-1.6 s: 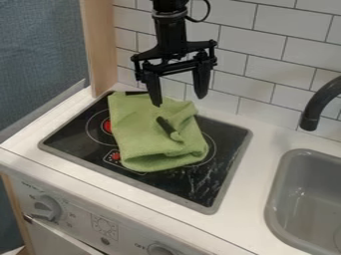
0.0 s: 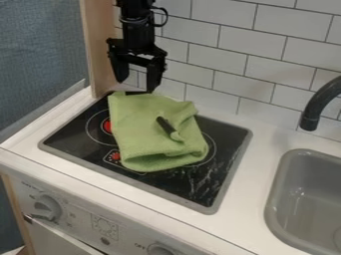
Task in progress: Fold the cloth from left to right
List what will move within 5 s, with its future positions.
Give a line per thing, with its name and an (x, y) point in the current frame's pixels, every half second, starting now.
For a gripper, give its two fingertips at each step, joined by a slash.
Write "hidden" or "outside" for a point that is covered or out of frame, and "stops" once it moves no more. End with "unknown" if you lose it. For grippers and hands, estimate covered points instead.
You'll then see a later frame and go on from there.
green cloth: (155, 132) (155, 132) (155, 132) (155, 132) (155, 130) (154, 129) (151, 123) (148, 117) (150, 118) (153, 132) (155, 143)
black robot gripper: (150, 92)/(120, 83) (145, 94)/(119, 82) (143, 98)/(121, 86) (145, 105)/(128, 96) (142, 105)/(132, 98) (140, 103)/(134, 98) (138, 89)/(132, 84) (138, 75)/(132, 71) (149, 76)/(142, 70) (168, 112)/(160, 105) (169, 142)/(163, 135)

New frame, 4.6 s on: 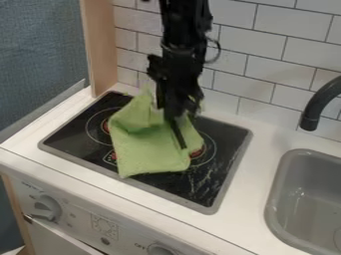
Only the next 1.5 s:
green cloth: (154, 135) (154, 143) (153, 145) (152, 146)
black robot gripper: (172, 119)/(164, 112) (170, 143)/(162, 136) (175, 150)/(159, 137) (179, 156)/(155, 139)

